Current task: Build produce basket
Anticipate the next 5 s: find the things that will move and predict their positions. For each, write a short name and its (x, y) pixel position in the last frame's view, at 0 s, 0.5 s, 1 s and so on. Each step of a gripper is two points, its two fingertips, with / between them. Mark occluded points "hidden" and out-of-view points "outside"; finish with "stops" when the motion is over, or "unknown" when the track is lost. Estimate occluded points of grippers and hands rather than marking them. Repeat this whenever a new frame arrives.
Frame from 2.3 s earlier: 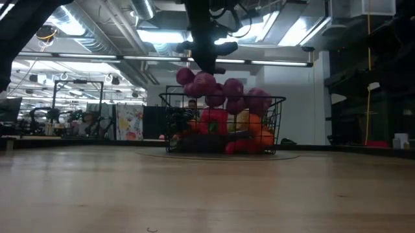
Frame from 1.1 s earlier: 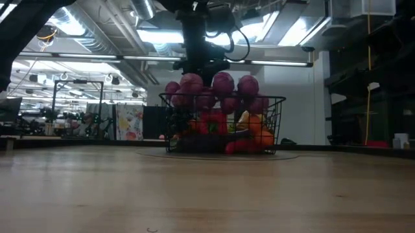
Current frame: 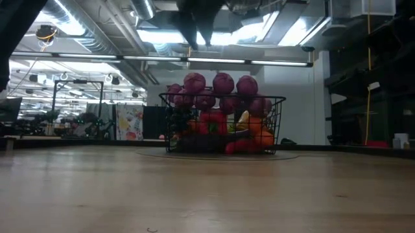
robot's left gripper: (197, 50)/(208, 46) (170, 21)/(173, 12) (125, 14)/(125, 4) (116, 25)/(114, 9) (113, 41)/(108, 25) (110, 53)/(102, 38) (108, 58)/(96, 44) (101, 59)/(81, 45) stops
robot's right gripper: (358, 91)/(326, 101) (357, 90)/(327, 102) (357, 89)/(327, 102) (357, 90)/(326, 101) (357, 90)/(326, 101) (357, 90)/(326, 101) (356, 91)/(326, 101) (356, 91)/(326, 101) (339, 92)/(318, 99) (331, 80)/(314, 86) (343, 67)/(320, 76)

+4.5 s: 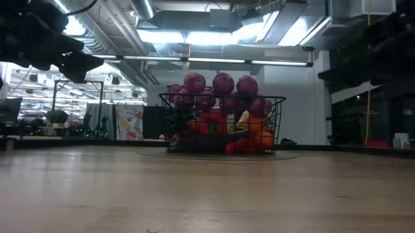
robot's right gripper: (331, 80)/(314, 86) (343, 67)/(320, 76) stops

